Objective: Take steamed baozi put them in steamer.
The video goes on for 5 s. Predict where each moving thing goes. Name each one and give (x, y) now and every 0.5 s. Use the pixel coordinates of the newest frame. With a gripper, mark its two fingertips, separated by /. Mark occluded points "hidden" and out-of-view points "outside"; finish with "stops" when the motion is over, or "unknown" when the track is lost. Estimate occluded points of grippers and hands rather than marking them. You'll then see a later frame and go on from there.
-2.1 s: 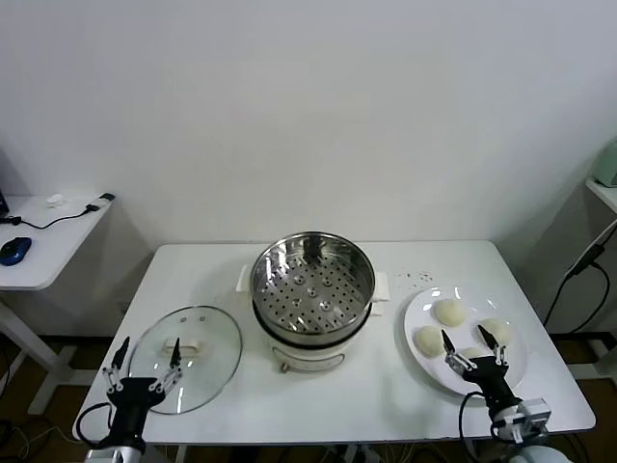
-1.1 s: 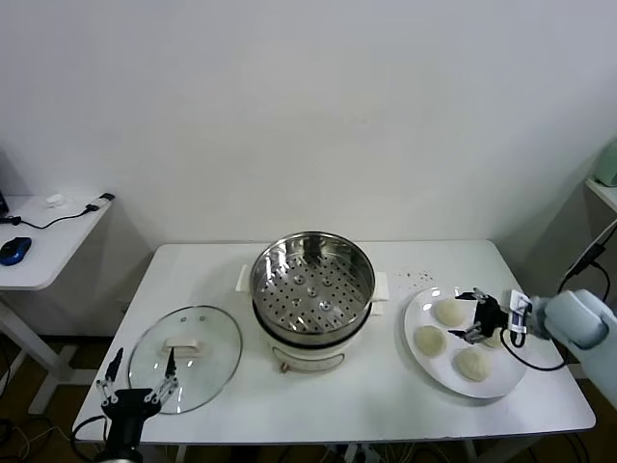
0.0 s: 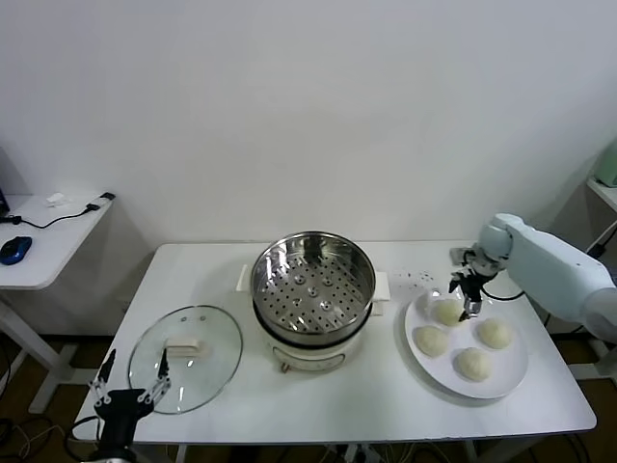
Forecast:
white baozi: (449, 312) (447, 313) (447, 313) (412, 292) (368, 266) (325, 240) (315, 261) (317, 267) stops
robot's left gripper: (112, 351)/(162, 349) (110, 354)/(160, 352) (110, 355)/(160, 354) (113, 358)/(163, 357) (110, 361)/(160, 359) (105, 362)/(156, 360) (106, 365)/(157, 363) (107, 365)/(157, 363) (111, 360)/(162, 359) stops
robot's right gripper: (453, 295)/(461, 323) (452, 302)/(460, 326) (451, 303)/(458, 322) (420, 257)/(434, 274) (351, 214)/(374, 222) (309, 241)/(332, 242) (306, 262)/(329, 262) (301, 262)/(335, 262) (327, 222)/(361, 234) (406, 234)/(422, 267) (438, 297)/(448, 330)

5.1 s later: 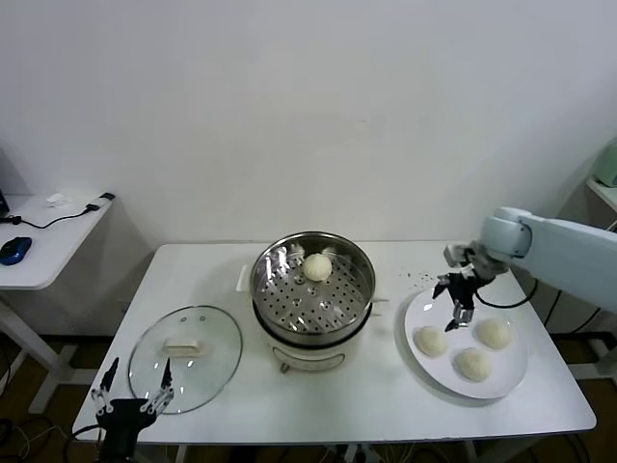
white baozi: (430, 340) (429, 340) (429, 340) (429, 324) (388, 281) (337, 233) (304, 267) (284, 290) stops
robot's left gripper: (116, 360)/(166, 359) (115, 363)/(165, 363) (116, 365)/(166, 364) (117, 367)/(167, 366) (124, 365)/(174, 365) (126, 363)/(175, 363) (123, 367)/(172, 369) (121, 373)/(170, 374) stops
robot's right gripper: (439, 305)/(449, 337) (434, 324)/(442, 356) (432, 331)/(438, 355) (431, 313)/(437, 335) (406, 237)/(410, 258) (330, 230)/(333, 251) (292, 267)/(295, 288) (289, 282)/(292, 308) (297, 265)/(301, 296) (366, 248)/(375, 280) (440, 292)/(452, 327)

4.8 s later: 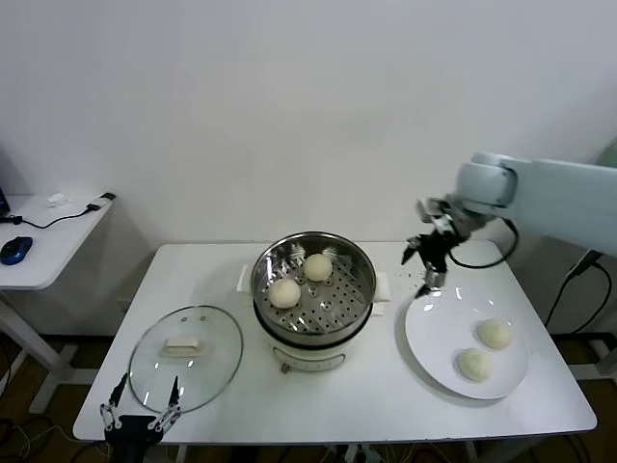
white baozi: (473, 364) (473, 364) (473, 364) (468, 343) (463, 323) (417, 293) (345, 258) (328, 298) (316, 317) stops
robot's left gripper: (125, 374)/(174, 376) (123, 376)/(172, 379) (123, 381)/(173, 383) (124, 383)/(173, 385) (125, 383)/(173, 386) (126, 384)/(175, 387) (128, 382)/(176, 385) (125, 386)/(173, 389) (124, 387)/(172, 390) (125, 387)/(173, 390) (129, 382)/(177, 386)
robot's right gripper: (416, 270)/(427, 305) (461, 321)/(474, 357) (473, 344)/(486, 380) (472, 351)/(481, 376) (466, 333)/(476, 355) (406, 242)/(427, 255) (328, 259)/(353, 261) (310, 305)/(335, 303) (302, 321)/(330, 317) (297, 302)/(336, 301) (359, 241)/(388, 266)

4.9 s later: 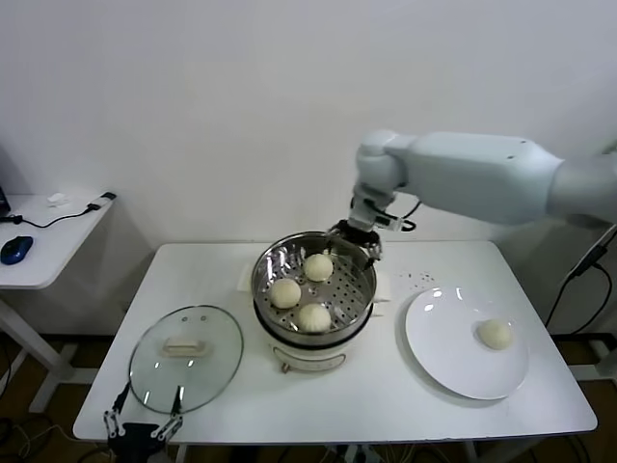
white baozi: (495, 334) (495, 334) (495, 334) (495, 334) (494, 333) (481, 314) (425, 264) (379, 239) (364, 260) (349, 282) (343, 290)
robot's left gripper: (128, 383)/(176, 386) (127, 384)/(175, 387) (129, 381)/(178, 384) (130, 384)/(178, 386) (131, 383)/(179, 386) (131, 383)/(179, 386) (140, 380)/(188, 383) (149, 377)/(196, 382) stops
robot's right gripper: (339, 248)/(372, 268) (441, 257)/(456, 289) (486, 305)/(497, 338) (497, 318)/(506, 350) (496, 322)/(502, 348) (487, 311)/(490, 332) (430, 243)/(431, 263) (364, 230)/(365, 250) (346, 261)/(349, 281) (346, 279)/(350, 301) (346, 268)/(351, 299)

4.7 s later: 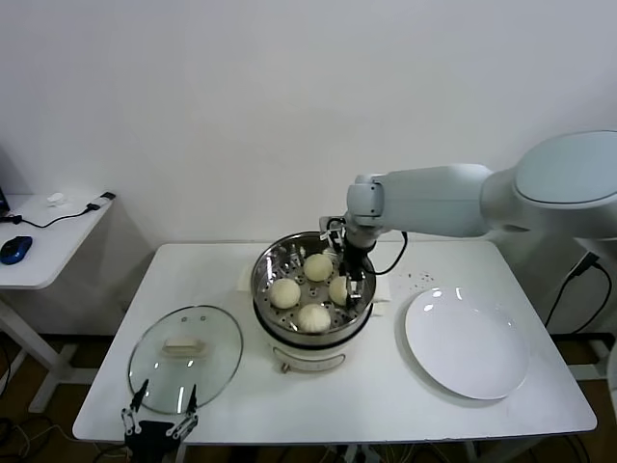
glass lid with white handle: (185, 360) (185, 360) (185, 360) (185, 360) (185, 360) (185, 360) (185, 360) (185, 360) (184, 357) (173, 352) (144, 338)
robot's left gripper: (147, 381)/(193, 385) (146, 377)/(192, 382) (139, 369)/(186, 373) (135, 360)/(183, 365) (122, 344)/(168, 357) (152, 329)/(170, 354) (174, 332)/(179, 357) (179, 319)/(183, 341) (178, 317)/(182, 332) (176, 320)/(177, 323) (140, 308)/(141, 311)
robot's right gripper: (346, 276)/(350, 304) (349, 257)/(354, 288) (365, 230)/(363, 264) (385, 229)/(367, 257) (416, 248)/(389, 267) (459, 276)/(429, 286) (467, 291)/(435, 298) (472, 300)/(440, 306) (471, 304)/(439, 310) (472, 302)/(439, 309) (473, 297)/(441, 304)

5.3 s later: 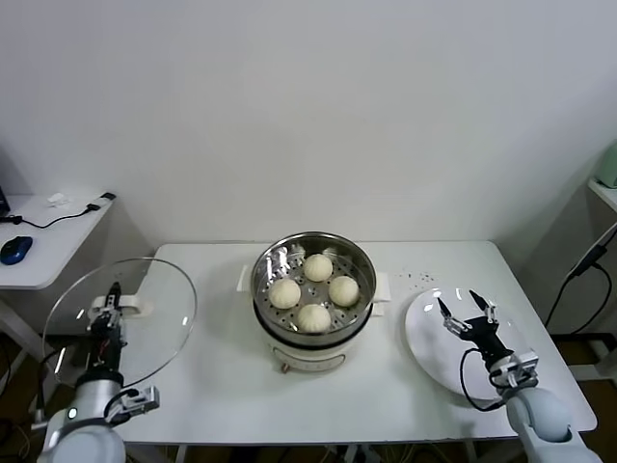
glass lid with white handle: (120, 323) (159, 286) (242, 270) (298, 276) (312, 280) stops
robot's left gripper: (115, 288)/(116, 290) (145, 249)/(146, 252) (228, 228)/(229, 231) (292, 236)/(293, 238) (308, 241)/(309, 244) (311, 245)/(311, 248) (308, 247)/(308, 250) (303, 246)/(304, 257) (290, 243)/(295, 271) (243, 246)/(261, 275) (166, 290)/(205, 308)
robot's right gripper: (472, 292)/(440, 299) (463, 282)/(432, 289) (468, 279)/(436, 286) (475, 280)/(443, 286) (479, 280)/(447, 286) (479, 280)/(447, 287) (477, 281)/(445, 288) stops

